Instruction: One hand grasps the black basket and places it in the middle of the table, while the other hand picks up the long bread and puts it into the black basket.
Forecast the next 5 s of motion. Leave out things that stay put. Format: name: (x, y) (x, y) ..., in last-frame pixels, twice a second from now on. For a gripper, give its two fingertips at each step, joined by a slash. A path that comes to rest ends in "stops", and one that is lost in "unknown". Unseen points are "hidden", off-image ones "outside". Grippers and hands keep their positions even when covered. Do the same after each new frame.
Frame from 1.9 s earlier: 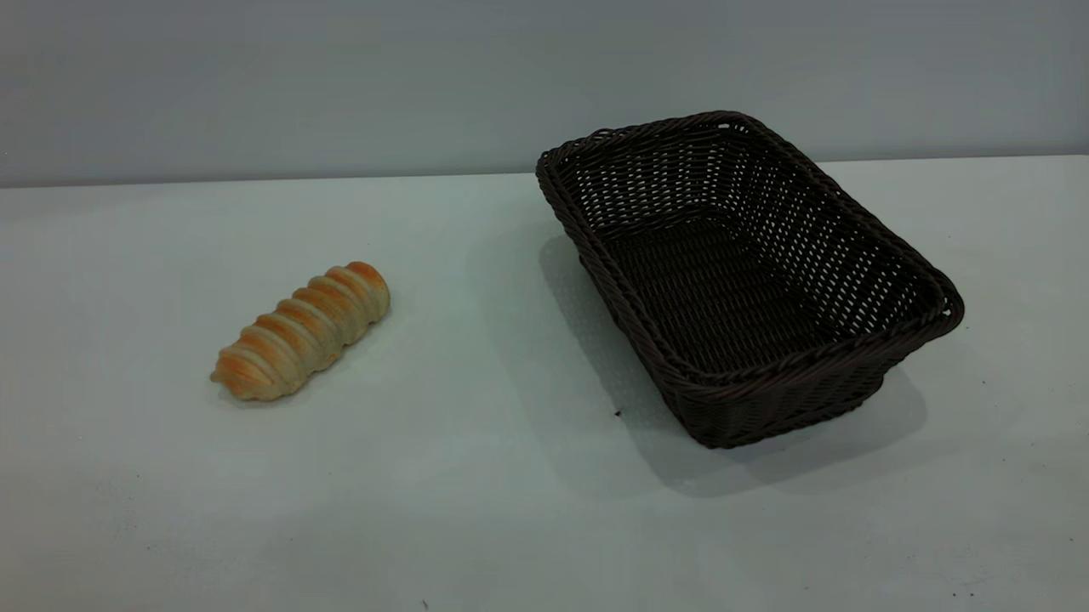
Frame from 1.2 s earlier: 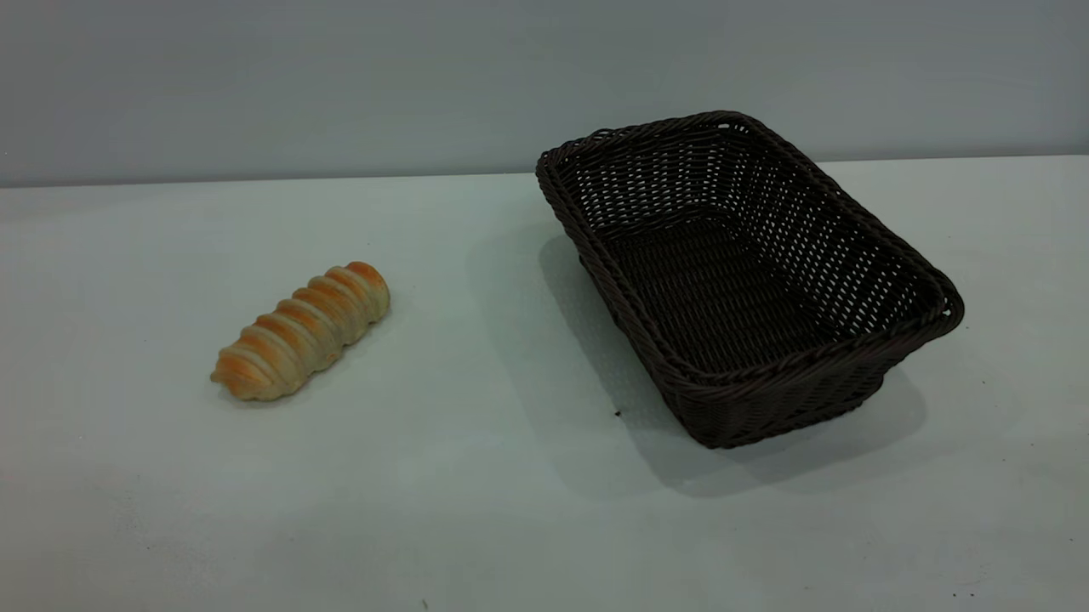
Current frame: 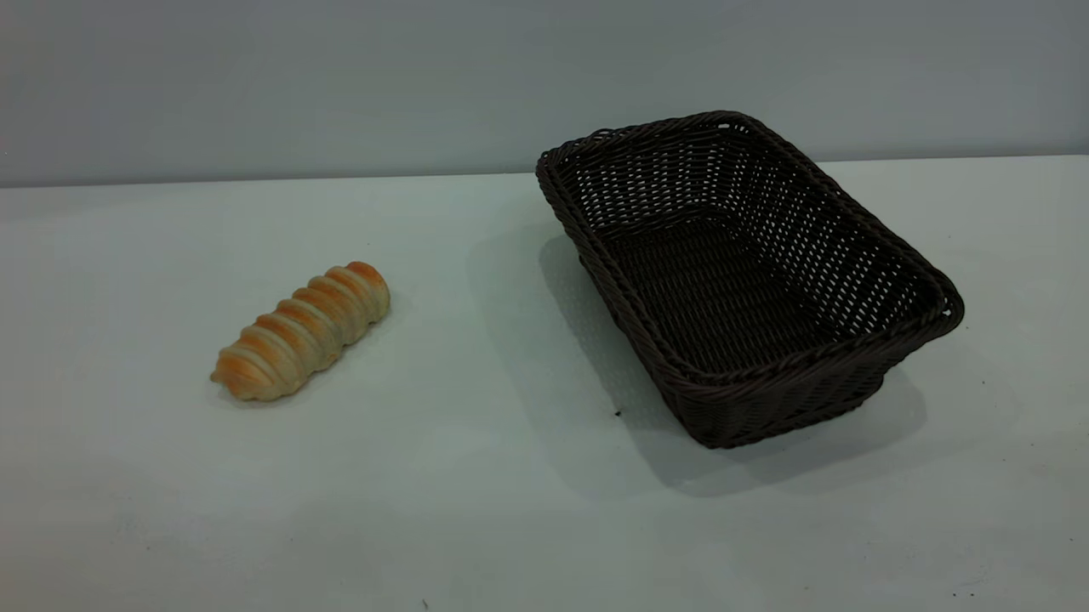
black wicker basket: (747, 279) (747, 279) (747, 279) (747, 279) (747, 279) (736, 275) (704, 286) (645, 322) (582, 357) (545, 382) (534, 389)
robot's right gripper: outside outside outside (934, 274)/(1009, 318) (866, 312)/(919, 375) (851, 345)/(890, 396) (871, 350)/(883, 363) (867, 310)/(882, 317) (745, 303)/(759, 305) (737, 320)/(765, 324) (757, 239)/(827, 240)

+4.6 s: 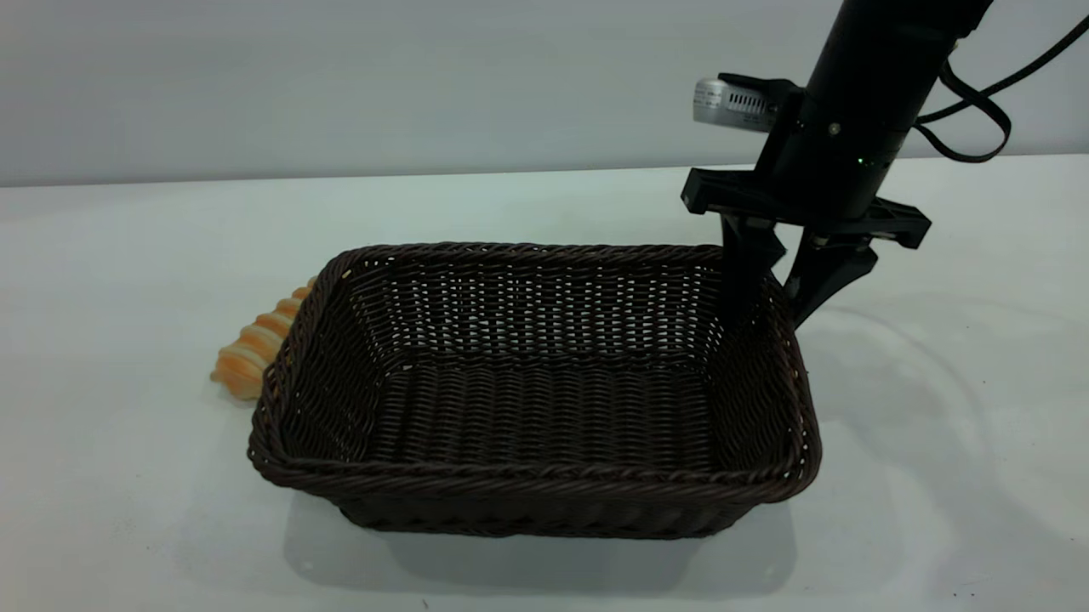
long striped bread: (301, 332) (301, 332) (301, 332) (301, 332) (301, 332) (301, 332) (314, 248) (414, 211) (553, 313) (580, 389) (579, 401)
robot's left gripper: outside outside outside (182, 156)/(230, 156) (268, 265)/(310, 261) (285, 316)/(308, 313) (277, 171)/(281, 171) (415, 182)/(418, 183) (552, 231)/(560, 233) (485, 172)/(530, 191) outside
robot's right gripper: (729, 318)/(775, 324) (811, 201)/(883, 193) (963, 52)/(1052, 30) outside outside outside outside outside outside outside outside

